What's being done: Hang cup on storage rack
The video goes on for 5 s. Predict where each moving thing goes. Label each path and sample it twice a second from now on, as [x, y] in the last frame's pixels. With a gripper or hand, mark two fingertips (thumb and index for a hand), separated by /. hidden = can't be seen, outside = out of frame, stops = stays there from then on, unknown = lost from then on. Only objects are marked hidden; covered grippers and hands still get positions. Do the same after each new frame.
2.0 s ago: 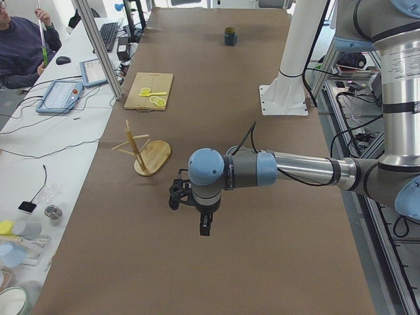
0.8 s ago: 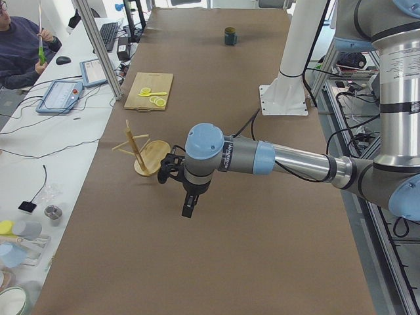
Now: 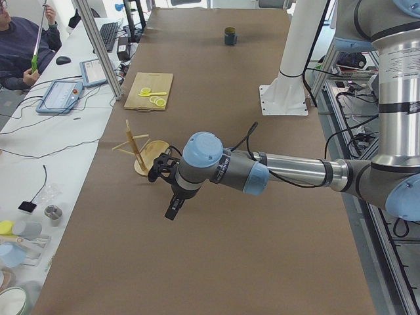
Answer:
dark blue cup: [230, 36] [230, 36] [230, 36] [230, 36] [229, 36] [227, 35] [215, 35] [198, 37] [195, 47] [202, 65] [205, 80]
green-handled reacher stick: [39, 35] [39, 34] [38, 32] [37, 23] [36, 13] [35, 8] [36, 8] [40, 11] [44, 13] [48, 9] [52, 12]
hand on the left: [31, 69]/[37, 72] [29, 65]/[36, 68] [28, 61]/[35, 63] [26, 47]/[33, 48] [23, 30]/[31, 31] [21, 19]/[28, 20] [21, 16]/[28, 17] [21, 21]/[28, 21] [23, 29]/[30, 27] [23, 33]/[29, 31] [20, 39]/[27, 37]
robot's right gripper: [212, 0]/outside [219, 11]/[217, 7] [224, 23]/[222, 17] [227, 31]/[225, 26] [228, 34]/[226, 30] [226, 33]/[225, 33] [216, 30]/[216, 30] [199, 33]/[199, 33] [199, 47]/[200, 46] [207, 69]/[207, 69] [210, 85]/[211, 84]

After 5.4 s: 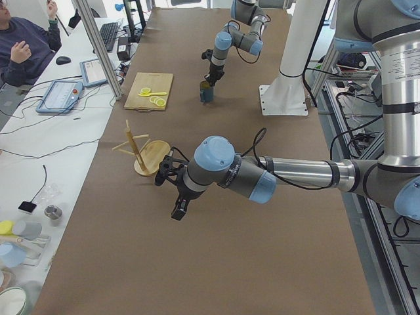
robot's left gripper: [174, 214]/[183, 190] [174, 213]/[183, 189] [166, 187]/[179, 167] [175, 153]/[187, 137] [181, 132]/[192, 118] [193, 118]/[203, 108] [204, 109]/[213, 100] [205, 105]/[211, 98] [201, 103]/[204, 100] stops
robot's right gripper: [211, 87]/[212, 86] [203, 79]/[209, 75] [190, 51]/[195, 43] [189, 25]/[190, 17] [201, 6]/[201, 0] [208, 4]/outside stops

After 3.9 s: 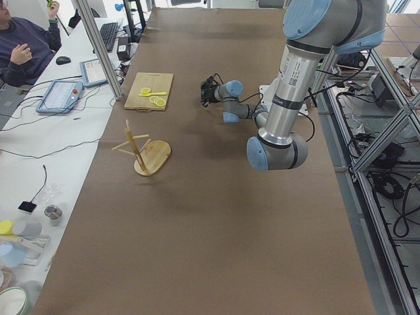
dark blue cup: [207, 92] [207, 92] [207, 92] [207, 92] [207, 92] [207, 91] [206, 91] [202, 89] [184, 81] [168, 79] [152, 78]
robot's left gripper: [202, 103]/[204, 100] [200, 102]/[203, 98] [200, 104]/[203, 100] [200, 102]/[203, 98] [200, 100]/[203, 96] [199, 99]/[202, 95] [199, 98]/[201, 95] [196, 93]/[197, 93] [181, 94]/[182, 93] [167, 94]/[167, 94] [157, 85]/[157, 84]

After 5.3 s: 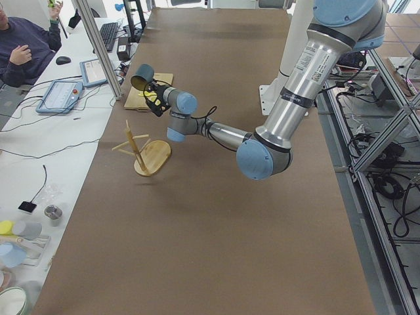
dark blue cup: [142, 77] [135, 87] [128, 97] [124, 106] [126, 113] [130, 117] [135, 116] [137, 117] [138, 118] stops
green-handled reacher stick: [58, 16] [60, 15] [61, 15] [60, 14] [54, 15] [49, 19] [47, 26] [42, 25] [37, 24] [35, 22] [39, 19]
hand on the left: [19, 46]/[28, 45] [19, 46]/[28, 46] [20, 46]/[28, 46] [26, 49]/[34, 49] [40, 57]/[45, 58] [50, 62]/[53, 64] stops
hand on the right: [51, 7]/[56, 2] [53, 7]/[59, 2] [54, 7]/[61, 3] [52, 5]/[54, 1] [45, 6]/[43, 2] [40, 11]/[37, 8] [41, 20]/[38, 16] [35, 21]/[33, 17] [30, 22]/[28, 18] [28, 21]/[26, 17] [33, 16]/[30, 11]
robot's left gripper: [152, 88]/[152, 87] [146, 91]/[145, 91] [139, 100]/[139, 99] [136, 107]/[135, 107] [137, 115]/[136, 115] [140, 117]/[139, 117] [146, 116]/[145, 117] [148, 117]/[148, 117] [149, 119]/[148, 119] stops

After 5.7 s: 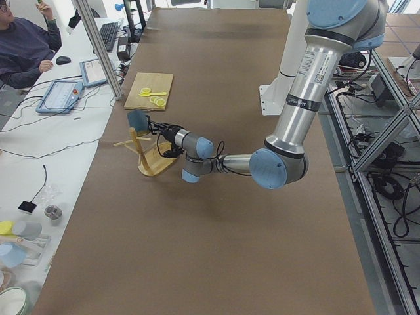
robot's left gripper: [150, 123]/[149, 123] [158, 123]/[145, 125] [161, 118]/[147, 119] [166, 106]/[153, 105] [186, 99]/[178, 89] [194, 109]/[195, 93] [194, 121]/[201, 104] [190, 137]/[201, 125] [176, 158]/[188, 151] [165, 186]/[178, 179] [174, 213]/[184, 195]

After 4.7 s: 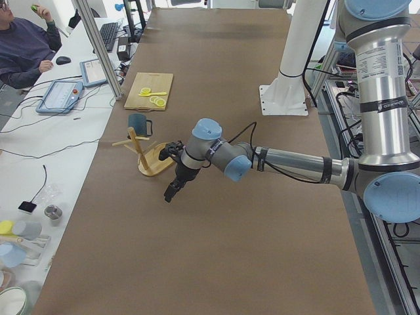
robot's left gripper: [167, 200]/[180, 187] [181, 224]/[188, 204] [196, 237]/[202, 215] [197, 232]/[201, 209] [195, 224]/[200, 201] stops
robot's right gripper: [205, 6]/[206, 0] [206, 6]/[207, 0] [206, 6]/[207, 1] [206, 7]/[206, 1] [206, 8]/[206, 2] [206, 10]/[206, 4] [206, 10]/[205, 4] [210, 9]/[207, 2] [213, 9]/[211, 3] stops

